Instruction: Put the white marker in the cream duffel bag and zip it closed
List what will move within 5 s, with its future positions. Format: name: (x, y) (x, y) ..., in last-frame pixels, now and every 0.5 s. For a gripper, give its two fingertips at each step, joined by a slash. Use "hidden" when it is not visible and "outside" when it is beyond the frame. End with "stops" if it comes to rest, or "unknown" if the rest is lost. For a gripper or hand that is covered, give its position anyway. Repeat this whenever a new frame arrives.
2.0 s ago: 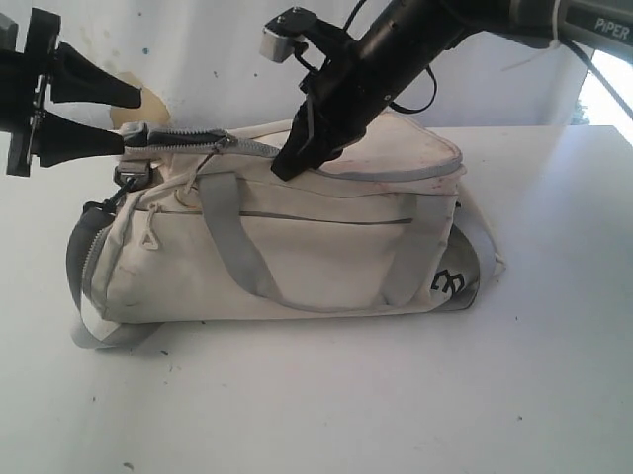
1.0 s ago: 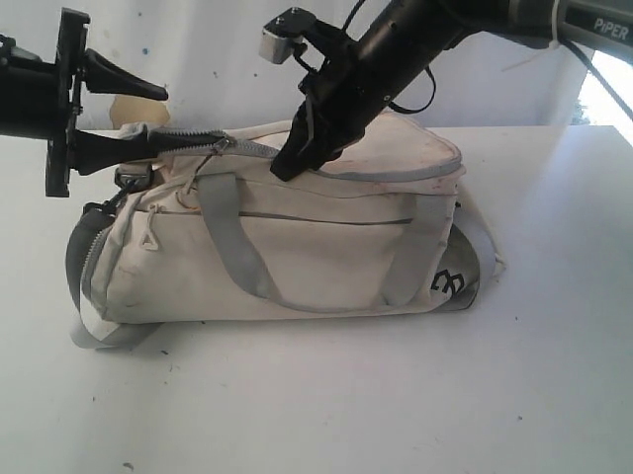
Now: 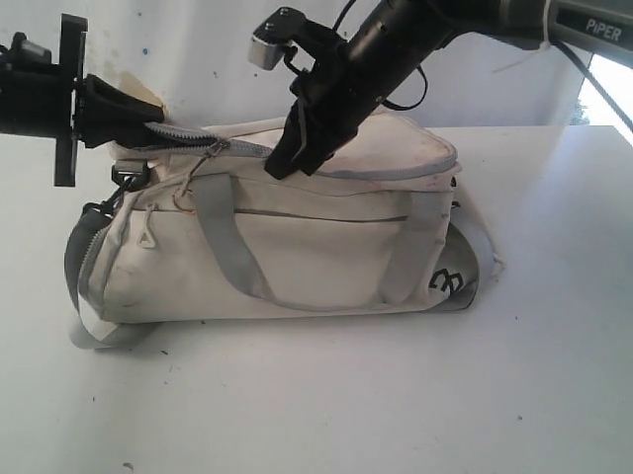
cream duffel bag: (281, 225) (282, 227) (282, 228) (283, 230) (283, 229) (283, 228) (283, 227) (281, 231) (283, 235) stops
robot's left gripper: (166, 121)/(166, 119) (158, 105)/(158, 105) (136, 116)/(146, 127) (117, 101)/(127, 113) (179, 167)/(208, 193) (200, 182)/(234, 196) (217, 182)/(220, 182) (195, 176)/(198, 176) (206, 205)/(217, 203) (210, 196)/(220, 193) (185, 223)/(215, 211)
robot's right gripper: (278, 177)/(280, 175) (270, 172)/(271, 170) (286, 185)/(287, 182) (288, 185)/(289, 183) (283, 184)/(285, 181) (283, 183)/(285, 181) (286, 185)/(288, 182) (278, 187)/(280, 184) (285, 187)/(287, 185) stops

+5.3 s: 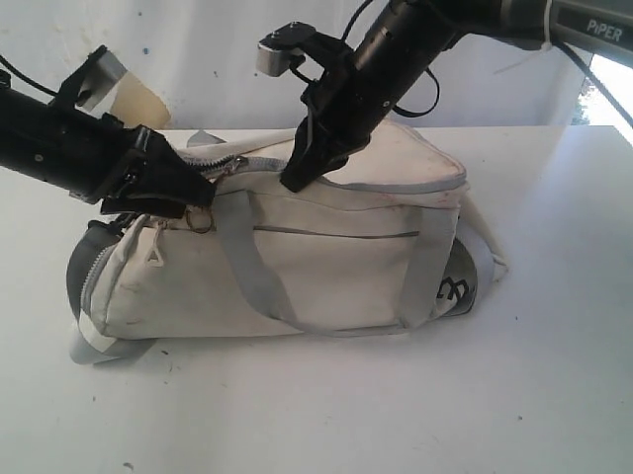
robot's left gripper: (191, 212)/(221, 200) (216, 213)/(244, 202) (223, 211)/(248, 200) (203, 256)/(230, 250) (254, 227)/(273, 209) (239, 197)/(263, 184) (254, 197)/(274, 187) (253, 189)/(271, 184) (262, 200)/(263, 199) (216, 192)/(217, 191) (165, 152)/(166, 151)
robot's right gripper: (287, 187)/(289, 184) (288, 187)/(290, 184) (288, 185)/(289, 183) (289, 185)/(291, 183) (290, 185)/(291, 183) (290, 185)/(291, 182) (287, 183)/(289, 181) (277, 179)/(279, 177) (275, 179)/(277, 177) (288, 186)/(290, 185) (312, 191)/(314, 189)

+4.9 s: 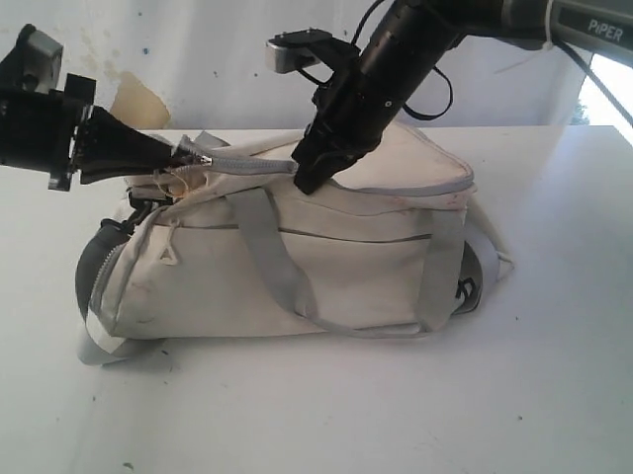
cream duffel bag: (290, 237) (284, 235) (280, 232) (277, 229) (274, 229) (271, 230) (270, 231) (272, 238) (269, 247) (270, 247) (274, 241)
robot's left gripper: (175, 164)/(175, 163) (99, 125)/(100, 123) (83, 101)/(83, 99) (94, 67)/(94, 66) (130, 69)/(130, 68) (125, 64)/(126, 62) (99, 75)/(99, 73) (90, 95)/(90, 93) (72, 99)/(72, 97) (64, 78)/(65, 76) (51, 84)/(66, 48)
robot's right gripper: (305, 189)/(308, 188) (297, 189)/(300, 187) (287, 184)/(289, 181) (272, 185)/(296, 163) (164, 156)/(192, 126) (156, 168)/(179, 145) (178, 172)/(181, 169) (190, 182)/(192, 179) (221, 197)/(222, 193) (246, 165)/(248, 162) (224, 190)/(263, 155)

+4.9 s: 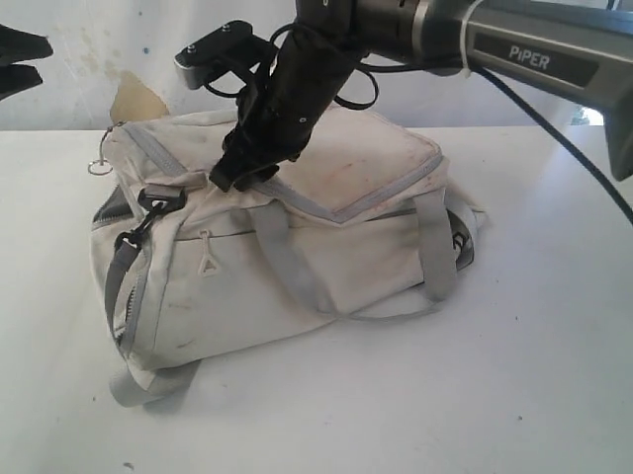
robot's left gripper: (49, 77)/(62, 46) outside/(23, 64) outside outside outside outside outside outside outside outside outside
robot's right gripper: (232, 188)/(257, 164) (225, 156)/(289, 137) (364, 121)/(379, 121) (551, 173)/(551, 173) (591, 210)/(591, 210) outside outside outside outside outside outside

